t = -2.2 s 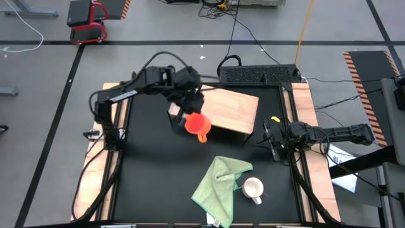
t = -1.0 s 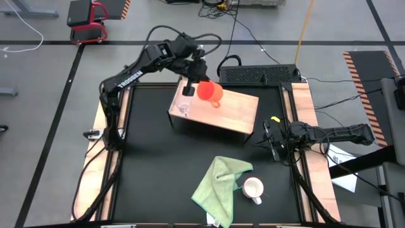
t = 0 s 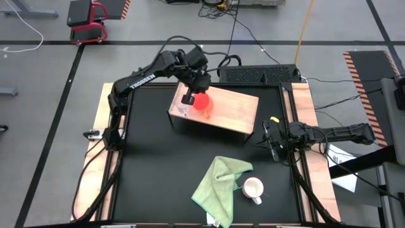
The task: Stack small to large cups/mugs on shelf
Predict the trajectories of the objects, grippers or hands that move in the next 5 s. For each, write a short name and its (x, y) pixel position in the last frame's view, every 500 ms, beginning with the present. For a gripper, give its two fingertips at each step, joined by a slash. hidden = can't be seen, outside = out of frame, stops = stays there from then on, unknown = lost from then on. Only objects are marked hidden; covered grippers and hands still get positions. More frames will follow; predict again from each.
orange mug: (203, 104) (204, 104) (204, 107) (204, 110) (214, 108) (234, 99) (238, 92) (235, 91) stops
left gripper: (201, 94)/(202, 91) (202, 94)/(203, 92) (203, 97)/(204, 94) (204, 100)/(205, 97) (207, 100)/(209, 94) (209, 98)/(211, 90) (214, 96)/(216, 87) (220, 94)/(221, 86) (224, 93)/(224, 85) (226, 93)/(226, 85) (228, 94)/(228, 85)

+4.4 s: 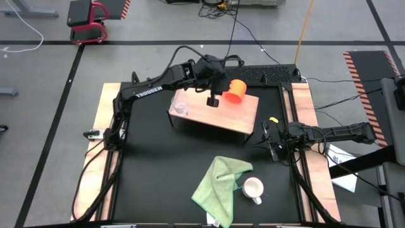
left gripper: (225, 93)/(226, 85) (227, 93)/(228, 85) (229, 94)/(230, 85) (231, 95)/(231, 85) (233, 97)/(233, 87) (233, 96)/(234, 86) (234, 96)/(234, 88) (234, 96)/(235, 90) (233, 93)/(234, 90) (231, 90)/(232, 88) (227, 89)/(228, 87)

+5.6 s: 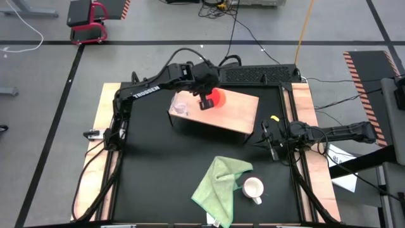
orange mug: (214, 98) (206, 105) (206, 104) (206, 105) (202, 109) (201, 111) (202, 112) (203, 110) (204, 107) stops
left gripper: (212, 92)/(213, 90) (206, 98)/(206, 95) (205, 96)/(205, 94) (204, 97)/(204, 94) (201, 101)/(202, 98) (201, 103)/(202, 101) (202, 104)/(203, 102) (203, 103)/(204, 100) (203, 99)/(204, 96) stops

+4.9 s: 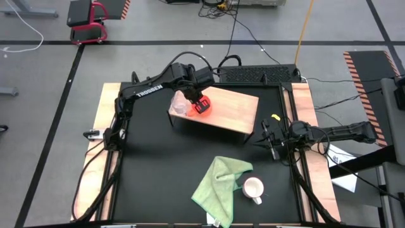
left gripper: (200, 99)/(202, 96) (201, 102)/(205, 96) (199, 100)/(203, 94) (196, 98)/(201, 92) (193, 96)/(199, 91) (180, 84)/(184, 80) (167, 73)/(169, 70) (158, 63)/(158, 61) (161, 60)/(161, 58) (154, 76)/(154, 74) (153, 101)/(153, 100)

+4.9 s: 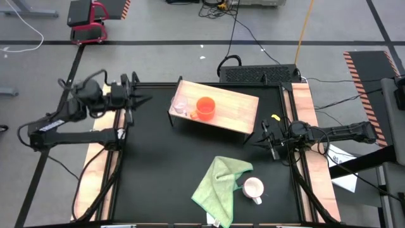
left gripper: (153, 98)/(153, 96) (155, 116)/(155, 115) (158, 122)/(158, 121) (162, 129)/(162, 127) (163, 132)/(163, 131) (164, 133)/(164, 132) stops
right gripper: (252, 144)/(252, 142) (252, 144)/(252, 142) (252, 144)/(252, 143) (252, 145)/(252, 144) (252, 143)/(252, 141) (249, 137)/(249, 135) (241, 125)/(241, 123) (230, 116)/(230, 114) (223, 110)/(223, 109) (216, 104)/(216, 102) (209, 97)/(208, 95)

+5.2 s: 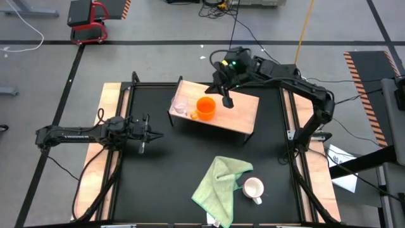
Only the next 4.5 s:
right gripper: (206, 93)/(205, 92) (204, 95)/(204, 93) (203, 98)/(203, 96) (208, 108)/(205, 104) (209, 115)/(205, 107) stops

